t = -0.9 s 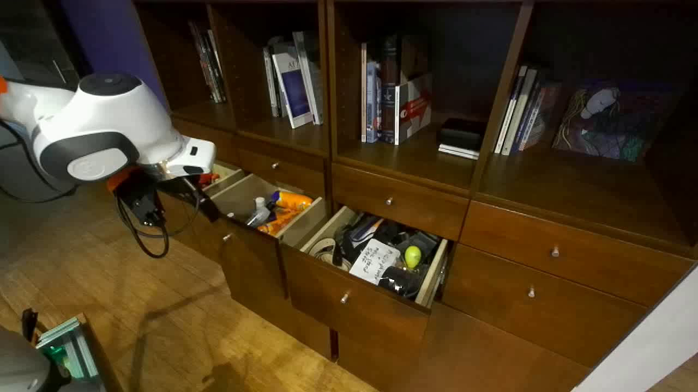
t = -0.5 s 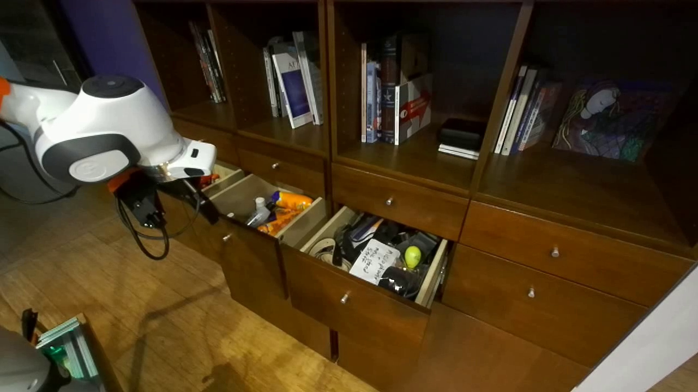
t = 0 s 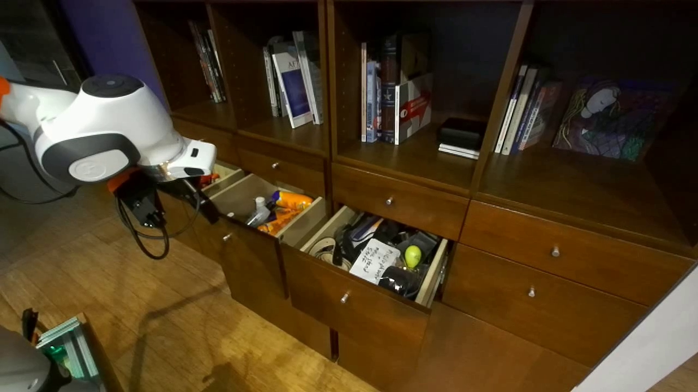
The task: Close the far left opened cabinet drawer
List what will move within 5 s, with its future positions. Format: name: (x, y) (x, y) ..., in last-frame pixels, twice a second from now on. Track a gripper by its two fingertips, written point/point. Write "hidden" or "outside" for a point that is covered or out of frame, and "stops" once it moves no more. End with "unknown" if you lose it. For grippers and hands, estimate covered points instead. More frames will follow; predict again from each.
wooden drawer with tape roll and red item: (187, 196) (187, 196) (187, 196) (187, 196) (188, 195) (193, 190) (204, 182) (211, 177) stops
gripper: (215, 221)/(195, 201) (199, 214)/(179, 193) (152, 210)/(133, 190) (141, 212)/(133, 203) (158, 204)/(158, 204) (174, 197)/(174, 197) (197, 188)/(197, 188) (213, 184)/(213, 184) (218, 178)/(218, 178) (220, 178)/(220, 178) (201, 191)/(201, 191)

